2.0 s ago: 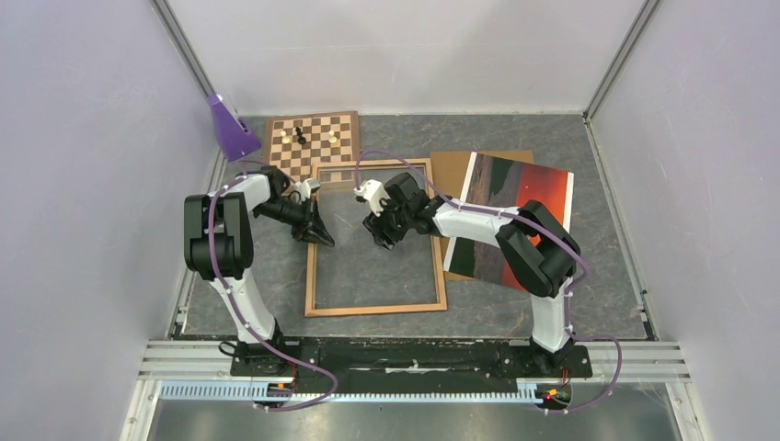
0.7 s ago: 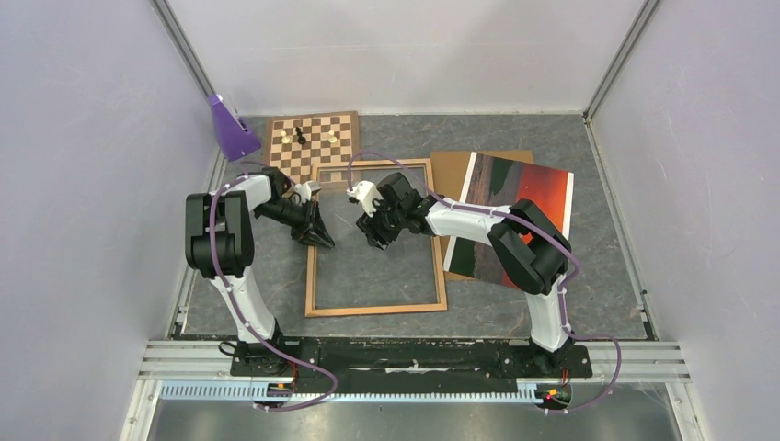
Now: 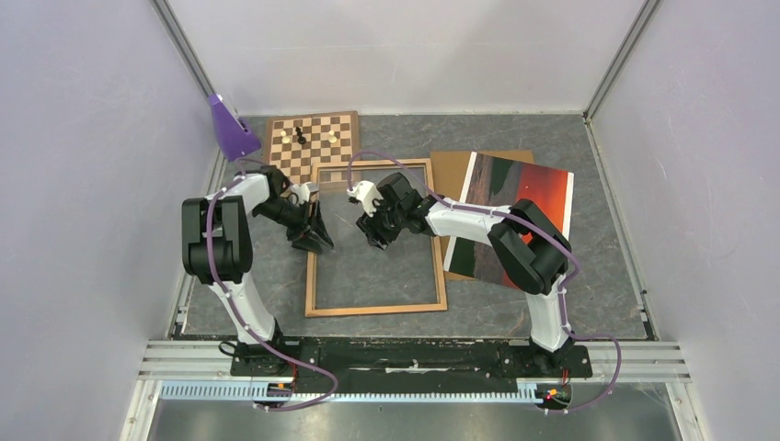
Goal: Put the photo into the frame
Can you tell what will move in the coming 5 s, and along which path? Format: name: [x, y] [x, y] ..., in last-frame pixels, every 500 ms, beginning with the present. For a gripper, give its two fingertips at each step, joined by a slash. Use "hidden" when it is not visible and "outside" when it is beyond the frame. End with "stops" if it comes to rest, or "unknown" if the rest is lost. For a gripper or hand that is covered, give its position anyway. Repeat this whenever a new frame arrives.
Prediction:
robot's left gripper: [323, 252]/[333, 246] [315, 249]/[327, 244] [312, 245]/[324, 240] [307, 239]/[321, 235] [300, 230]/[321, 226] [291, 215]/[316, 213] [297, 219]/[322, 218] [339, 203]/[362, 211] [424, 182]/[445, 195] [452, 206]/[473, 215] [456, 214]/[476, 223]
robot's right gripper: [370, 243]/[378, 229] [370, 243]/[378, 229] [371, 244]/[379, 230] [370, 245]/[382, 225] [370, 216]/[386, 192] [433, 183]/[461, 162] [513, 209]/[546, 203] [547, 235]/[580, 238] [550, 245]/[581, 250] stops

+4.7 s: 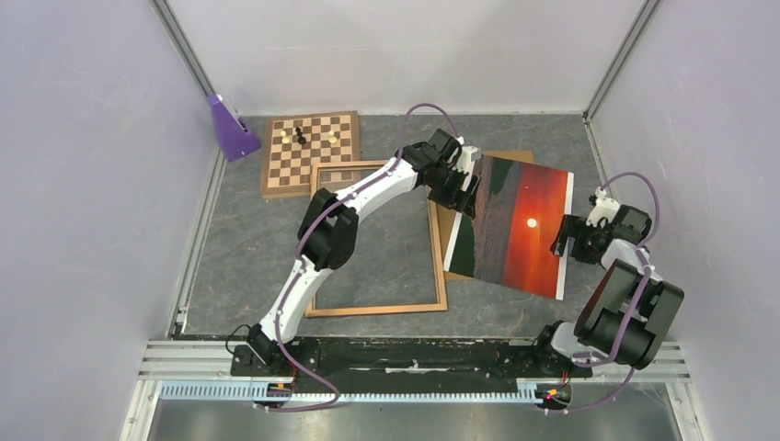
robot's left gripper: [453, 209]/[474, 217] [456, 217]/[477, 226] [457, 218]/[477, 227] [458, 219]/[478, 227] [461, 221]/[480, 229] [462, 225]/[480, 233] [449, 202]/[470, 208] [449, 201]/[473, 207] [447, 212]/[470, 219] [450, 218]/[472, 223] [451, 220]/[473, 224]
robot's right gripper: [552, 247]/[582, 253] [553, 244]/[582, 249] [547, 235]/[571, 239] [538, 233]/[559, 235] [535, 234]/[554, 236] [536, 234]/[556, 237] [543, 236]/[563, 240] [551, 243]/[571, 247] [541, 247]/[567, 240] [526, 260]/[544, 236] [520, 282]/[531, 255]

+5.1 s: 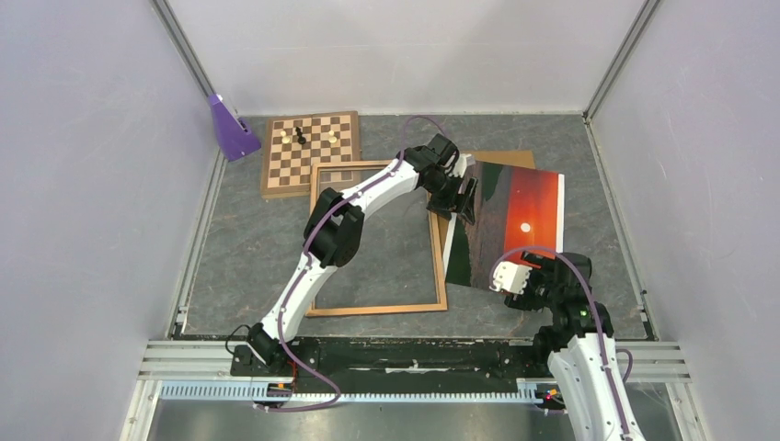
robot's left gripper: [451, 220]/[473, 223] [455, 221]/[476, 221] [456, 221]/[476, 221] [456, 221]/[476, 221] [444, 224]/[464, 232] [441, 247]/[453, 269] [455, 256]/[466, 282] [462, 254]/[472, 281] [471, 259]/[480, 287] [472, 252]/[482, 282] [466, 255]/[476, 284]
robot's right gripper: [520, 289]/[530, 261] [520, 306]/[524, 276] [522, 294]/[525, 271] [525, 283]/[527, 269] [523, 287]/[526, 273] [523, 285]/[527, 272] stops

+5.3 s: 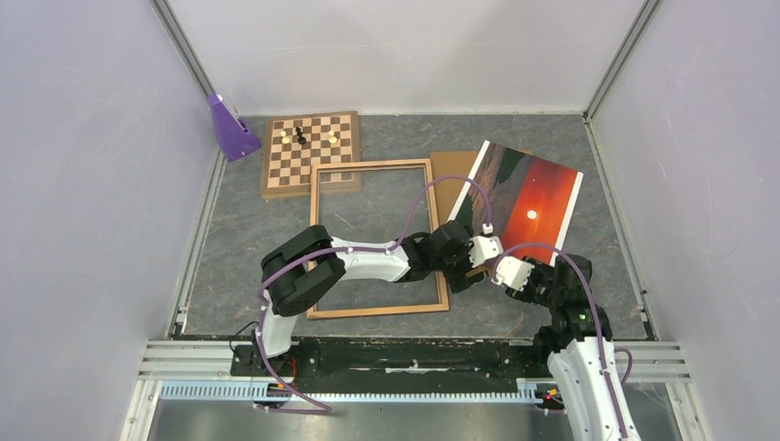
robot's left gripper: [464, 252]/[474, 281] [468, 197]/[487, 219] [455, 215]/[477, 228] [453, 207]/[476, 220] [452, 204]/[475, 216] [458, 213]/[479, 222] [468, 224]/[487, 225] [475, 234]/[493, 231] [484, 241]/[502, 237] [485, 242]/[505, 238] [478, 241]/[498, 240]
robot's right gripper: [520, 282]/[528, 266] [526, 258]/[549, 242] [547, 250]/[575, 247] [543, 257]/[568, 259] [552, 249]/[571, 252] [557, 244]/[569, 246] [556, 242]/[566, 243] [552, 242]/[561, 243] [542, 245]/[550, 245] [530, 249]/[538, 248] [526, 250]/[537, 248]

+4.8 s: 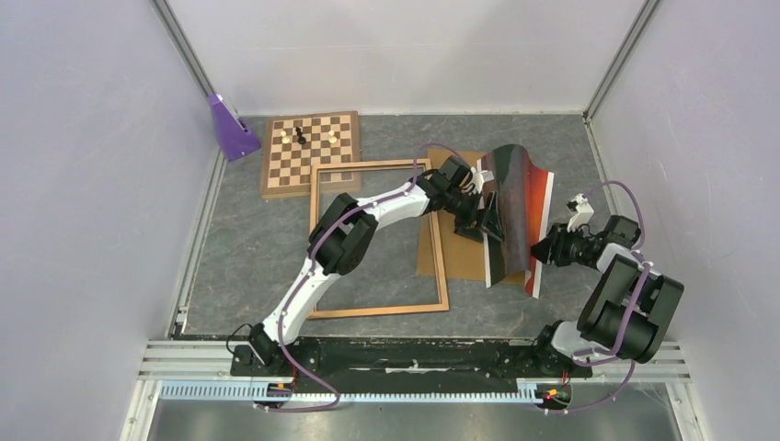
sunset photo print: [517, 216] [522, 225] [535, 229] stops
robot's left gripper: [484, 242]/[503, 239] [466, 242]/[486, 240] [463, 242]/[484, 242] [466, 260]/[488, 262] [464, 286]/[486, 282] [470, 290]/[491, 284] [480, 291]/[499, 285] [485, 289]/[496, 286] [487, 291]/[490, 290] [489, 290]/[489, 290] [490, 274]/[490, 274]
robot's right gripper: [527, 249]/[534, 248] [531, 247]/[545, 245] [540, 246]/[560, 242] [551, 259]/[572, 253] [554, 258]/[573, 252] [561, 260]/[573, 254] [561, 272]/[570, 262] [558, 284]/[565, 273] [556, 294]/[567, 279] [554, 284]/[572, 264] [555, 263]/[583, 243]

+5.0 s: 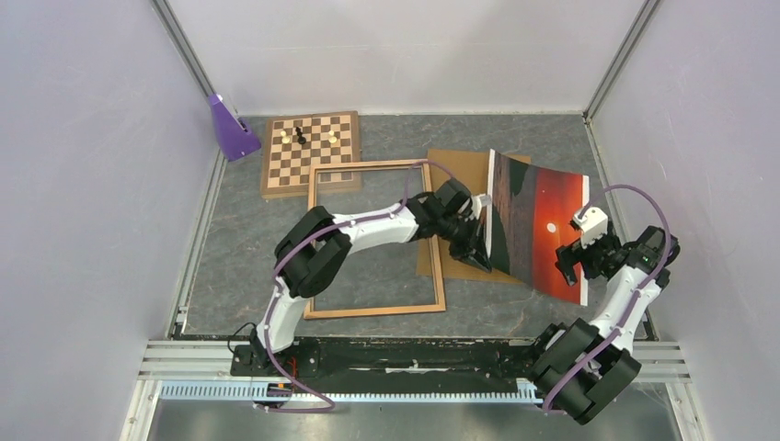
sunset photo print: [536, 225] [506, 206] [489, 192] [491, 189] [494, 189] [498, 196] [500, 202] [510, 198] [519, 177] [497, 144] [459, 134]
robot's left gripper: [489, 269]/[489, 269] [465, 244]/[465, 244] [427, 225]/[427, 225] [424, 214]/[424, 214] [428, 214]/[428, 214] [427, 208]/[427, 208] [428, 207]/[428, 207] [433, 202]/[437, 216] [429, 191]/[443, 223] [398, 158]/[419, 179] [405, 147]/[418, 160]
robot's right gripper: [555, 261]/[584, 242] [528, 231]/[557, 213] [515, 179]/[546, 174] [501, 137]/[529, 143] [502, 133]/[527, 144] [509, 149]/[528, 159] [525, 159]/[530, 162] [533, 161]/[533, 161] [540, 133]/[540, 133] [503, 126]/[503, 126] [481, 139]/[481, 139]

